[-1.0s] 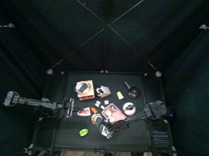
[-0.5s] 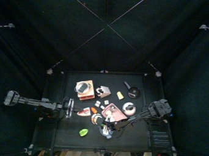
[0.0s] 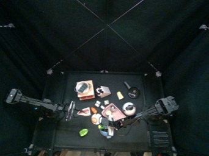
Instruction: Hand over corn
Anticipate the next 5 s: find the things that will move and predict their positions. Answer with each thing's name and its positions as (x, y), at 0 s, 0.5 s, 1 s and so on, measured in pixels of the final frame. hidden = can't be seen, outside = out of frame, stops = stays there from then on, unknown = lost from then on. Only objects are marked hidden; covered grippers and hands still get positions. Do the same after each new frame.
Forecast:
toy corn with green husk: (102, 127) (102, 118) (101, 116) (102, 117) (104, 118) (105, 120) (106, 122) (106, 122) stops
robot's left gripper: (82, 115) (88, 117) (90, 118) (91, 119) (96, 122) (98, 122) (101, 122) (101, 125) (102, 125) stops
robot's right gripper: (103, 124) (103, 117) (102, 116) (103, 117) (105, 118) (106, 121) stops

